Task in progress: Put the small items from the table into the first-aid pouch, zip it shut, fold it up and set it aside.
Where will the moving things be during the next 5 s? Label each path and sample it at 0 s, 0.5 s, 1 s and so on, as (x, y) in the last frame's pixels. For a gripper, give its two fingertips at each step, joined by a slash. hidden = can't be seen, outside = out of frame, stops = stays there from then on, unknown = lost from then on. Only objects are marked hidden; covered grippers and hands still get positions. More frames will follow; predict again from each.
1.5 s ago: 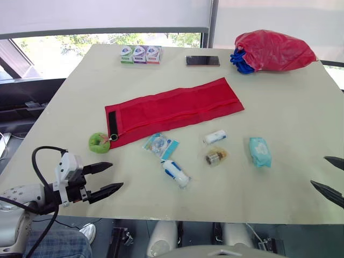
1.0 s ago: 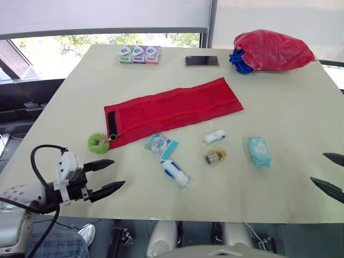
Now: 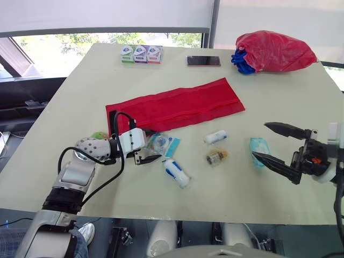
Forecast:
clear packet with teal header: (162, 145) (173, 136) (183, 126) (193, 117) (203, 118) (207, 120) (208, 125) (217, 128) (223, 130) (223, 129) (220, 130)
left gripper: (157, 133)/(162, 155) (169, 129)/(173, 144) (181, 125)/(183, 133) (192, 120)/(193, 122) (200, 121)/(202, 123) (204, 119)/(205, 120) (184, 118)/(191, 129) (153, 114)/(165, 127) (128, 114)/(142, 128) (124, 119)/(133, 127) (140, 121)/(142, 122)
right gripper: (264, 124)/(252, 152) (250, 119)/(240, 143) (237, 114)/(228, 135) (224, 109)/(216, 127) (210, 116)/(205, 132) (212, 120)/(210, 123) (214, 128)/(212, 130) (222, 131)/(221, 132) (228, 132)/(226, 133) (228, 131)/(227, 132) (225, 132)/(223, 133)

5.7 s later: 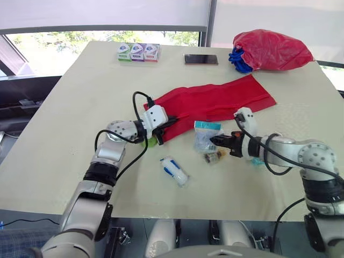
red first-aid pouch: (211, 107) (223, 110) (231, 123) (231, 118) (230, 118) (228, 117) (230, 117) (230, 116) (229, 114) (228, 114) (230, 117)
clear packet with teal header: (206, 137) (201, 140) (219, 151) (207, 151) (196, 143) (190, 141) (192, 139) (190, 134) (187, 127) (185, 121) (185, 121)
small brown bottle in wrapper: (214, 156) (214, 158) (219, 162) (217, 160) (216, 159) (213, 159) (212, 158) stops
left gripper: (177, 118)/(178, 119) (191, 123)/(192, 125) (198, 140)/(199, 142) (186, 127)/(187, 129) (186, 126)/(187, 128) (188, 128)/(189, 130) (188, 126)/(190, 129) (188, 126)/(190, 128) (188, 126)/(190, 128) (190, 125)/(192, 128) (193, 126)/(195, 129)
right gripper: (211, 138)/(210, 139) (205, 140)/(204, 142) (225, 151)/(223, 153) (211, 151)/(209, 153) (200, 142)/(199, 144) (193, 138)/(192, 140) (195, 135)/(193, 137) (194, 132)/(193, 134) (192, 126)/(190, 128) (194, 123)/(192, 125) (197, 123)/(195, 126)

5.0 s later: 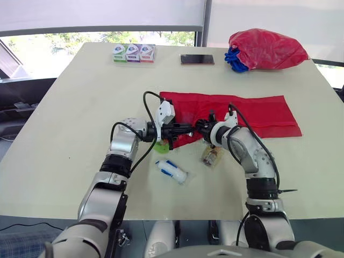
red first-aid pouch: (230, 117) (232, 119) (229, 117) (227, 115) (226, 114) (218, 114) (207, 114) stops
clear packet with teal header: (185, 121) (187, 124) (185, 120) (183, 115) (182, 115) (172, 112) (159, 108) (160, 108) (161, 108) hidden hidden
left gripper: (193, 126)/(195, 129) (194, 129)/(195, 132) (193, 127)/(194, 129) (193, 124)/(194, 127) (192, 125)/(193, 127) (178, 122)/(179, 124) (159, 116)/(160, 118) (167, 104)/(170, 117) (185, 103)/(190, 123) (198, 113)/(201, 123) (200, 118)/(202, 120)
right gripper: (197, 123)/(195, 126) (200, 128)/(197, 131) (196, 125)/(194, 128) (193, 123)/(191, 125) (193, 124)/(191, 126) (227, 124)/(217, 132) (269, 120)/(249, 138) (283, 126)/(262, 146) (285, 124)/(262, 143) (287, 122)/(262, 140) (284, 123)/(259, 141)

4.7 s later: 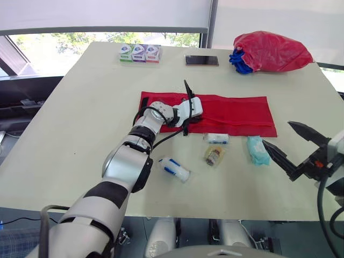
red first-aid pouch: (208, 114) (207, 116) (206, 119) (204, 121) (204, 121) (205, 122) (206, 123) (206, 123) (206, 123) (207, 123) (209, 123)
large white and blue bandage roll: (174, 170) (174, 170) (174, 170) (174, 169) (180, 168) (205, 161) (229, 169) (241, 173) (241, 174) (233, 159) (217, 143)
small white bandage roll: (218, 139) (217, 140) (217, 141) (220, 142) (220, 142) (221, 143) (223, 144) (224, 145) stops
left gripper: (201, 117)/(203, 119) (199, 120)/(201, 122) (197, 123)/(199, 126) (195, 125)/(196, 127) (194, 124)/(196, 126) (196, 124)/(198, 126) (197, 125)/(199, 127) (198, 125)/(200, 127) (199, 125)/(200, 127) (199, 125)/(201, 127) (203, 125)/(204, 127)
right gripper: (288, 121)/(262, 140) (269, 128)/(246, 147) (217, 145)/(203, 168) (192, 160)/(184, 181) (197, 159)/(196, 162) (223, 157)/(222, 160) (248, 168)/(246, 170) (262, 167)/(258, 180) (258, 165)/(254, 182) (244, 161)/(242, 167) (226, 148)/(224, 152)

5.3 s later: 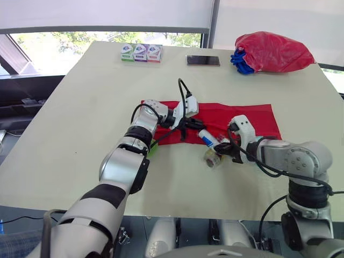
red first-aid pouch: (211, 124) (209, 122) (212, 123) (213, 123) (213, 124) (215, 124) (216, 125) (216, 125) stops
large white and blue bandage roll: (210, 141) (202, 134) (207, 131) (204, 125) (204, 124) (204, 127) (206, 125) (208, 121) (210, 119) (211, 117) (212, 116)
left gripper: (205, 125)/(206, 127) (204, 122)/(205, 124) (207, 124)/(208, 126) (207, 122)/(208, 124) (208, 123)/(209, 125) (210, 126)/(211, 128) (210, 125)/(211, 127) (209, 124)/(210, 126) (210, 123)/(212, 125) stops
right gripper: (216, 145)/(214, 148) (207, 135)/(204, 138) (211, 134)/(209, 137) (206, 128)/(204, 131) (201, 129)/(199, 131) (209, 137)/(207, 139) (209, 134)/(207, 137) (206, 129)/(204, 131) (216, 132)/(214, 134) (265, 148)/(258, 156) (313, 158)/(297, 177)

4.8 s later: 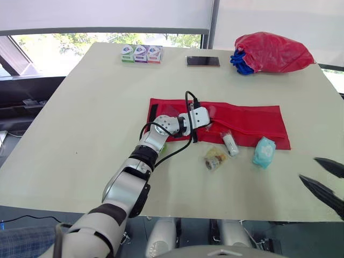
red first-aid pouch: (218, 123) (219, 123) (220, 123) (221, 124) (222, 124) (223, 124) (225, 125) stops
clear packet with teal header: (171, 114) (172, 114) (174, 114) (175, 114) (175, 114) (176, 115) (177, 117) stops
small white bandage roll: (231, 145) (231, 145) (233, 145) (235, 145) (231, 142) (226, 139) (226, 126) (223, 121) stops
left gripper: (211, 121)/(213, 123) (213, 123)/(215, 125) (215, 124)/(217, 126) (216, 125)/(218, 127) (217, 126)/(218, 128) (219, 126)/(220, 128) (221, 127)/(223, 129) stops
right gripper: (313, 158)/(299, 175) (313, 159)/(295, 181) (281, 150)/(262, 168) (249, 145)/(236, 155) (237, 147)/(232, 150) (230, 143)/(227, 145) (228, 129)/(225, 131) (224, 127)/(221, 129) (240, 131)/(231, 137) (269, 134)/(256, 150) (298, 135)/(290, 166)

